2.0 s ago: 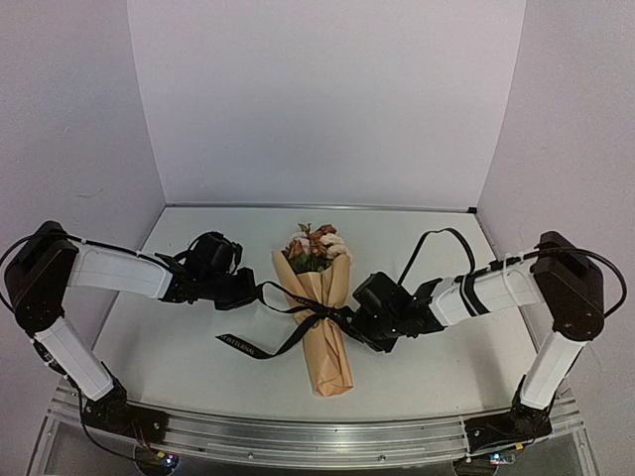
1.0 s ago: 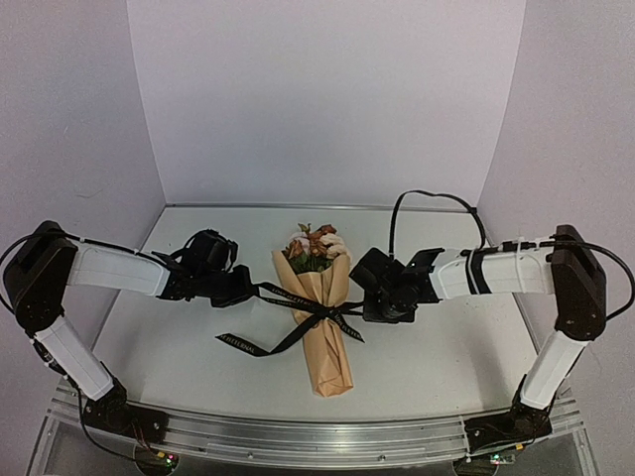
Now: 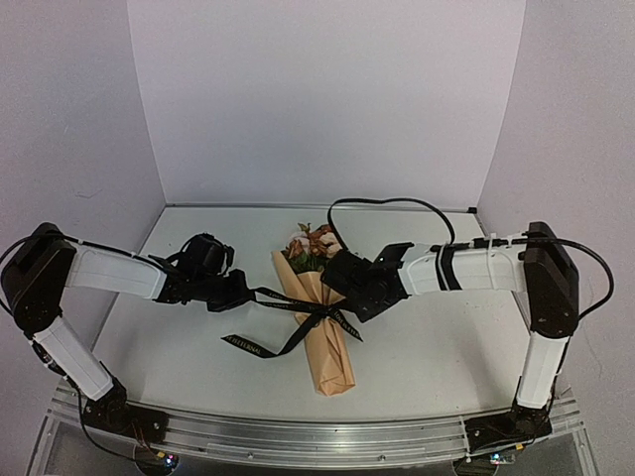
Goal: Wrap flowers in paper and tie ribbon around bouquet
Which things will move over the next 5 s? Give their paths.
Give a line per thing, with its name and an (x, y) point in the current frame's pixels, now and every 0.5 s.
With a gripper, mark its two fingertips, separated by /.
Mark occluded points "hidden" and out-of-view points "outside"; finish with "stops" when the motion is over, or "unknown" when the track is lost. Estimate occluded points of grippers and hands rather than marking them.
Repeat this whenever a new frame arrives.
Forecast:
paper-wrapped flower bouquet: (319, 301) (319, 301) (320, 301) (322, 300) (324, 298) (324, 298) (324, 298) (323, 298) (315, 298) (306, 298) (305, 298)
black printed ribbon: (298, 317) (298, 319) (297, 319) (299, 319) (303, 319) (303, 319) (303, 319) (301, 319) (294, 316) (286, 315) (283, 315)
left gripper: (252, 292)/(251, 298) (255, 294)/(254, 301) (257, 296)/(256, 302) (257, 296)/(256, 302) (257, 295)/(256, 302) (257, 295)/(256, 302) (257, 295)/(256, 302) (255, 294)/(254, 301) (245, 290)/(244, 297) (235, 289)/(234, 296) (234, 291)/(233, 298)
right gripper: (347, 300)/(351, 307) (338, 299)/(346, 321) (331, 307)/(338, 329) (331, 308)/(336, 326) (339, 306)/(343, 315) (338, 306)/(342, 316) (338, 306)/(342, 316) (336, 305)/(340, 315) (342, 303)/(346, 314) (350, 309)/(350, 323) (336, 315)/(337, 327)

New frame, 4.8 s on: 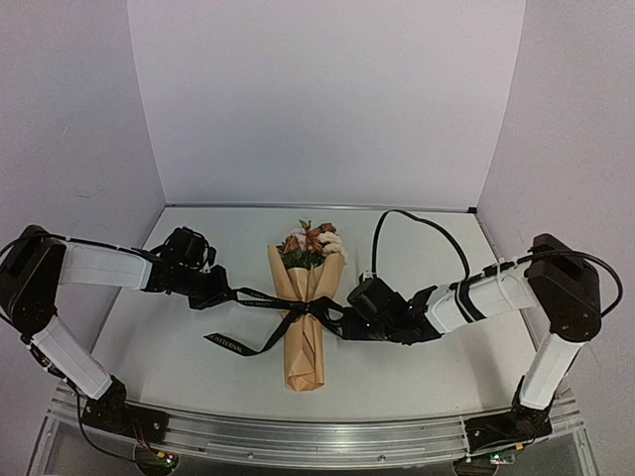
black printed ribbon: (284, 315) (280, 315) (277, 315) (280, 313) (277, 312) (275, 312) (273, 312) (270, 311) (270, 309) (277, 303) (273, 313)
left gripper: (234, 291)/(233, 297) (234, 292)/(233, 299) (233, 292)/(232, 299) (228, 289)/(227, 296) (224, 288)/(223, 294) (222, 288)/(221, 294) (222, 287)/(221, 293) (222, 287)/(221, 293) (222, 287)/(221, 293) (222, 287)/(221, 293) (217, 300)/(216, 306)
right gripper: (342, 317)/(342, 331) (324, 310)/(325, 320) (310, 304)/(313, 311) (343, 305)/(344, 314) (344, 309)/(347, 322) (330, 318)/(336, 336) (315, 315)/(322, 330) (300, 307)/(306, 317) (308, 303)/(312, 310) (319, 303)/(322, 309) (326, 313)/(329, 318)

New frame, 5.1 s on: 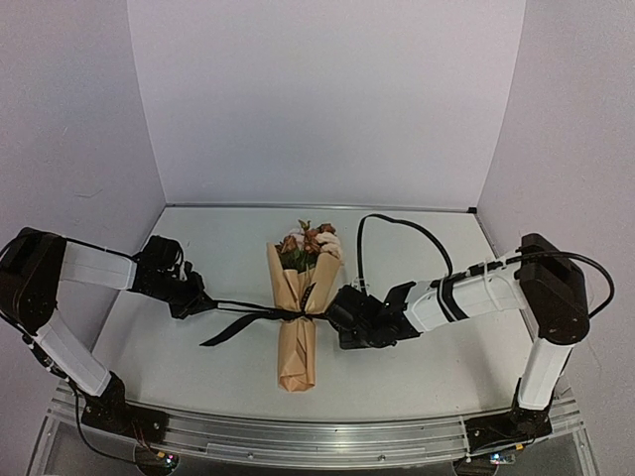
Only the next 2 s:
left gripper: (216, 301)/(215, 307) (213, 273)/(222, 285) (210, 245)/(228, 262) (207, 220)/(232, 240) (204, 206)/(230, 224)
right gripper: (325, 313)/(328, 318) (331, 308)/(336, 318) (336, 302)/(343, 318) (351, 290)/(358, 310) (387, 263)/(391, 282)

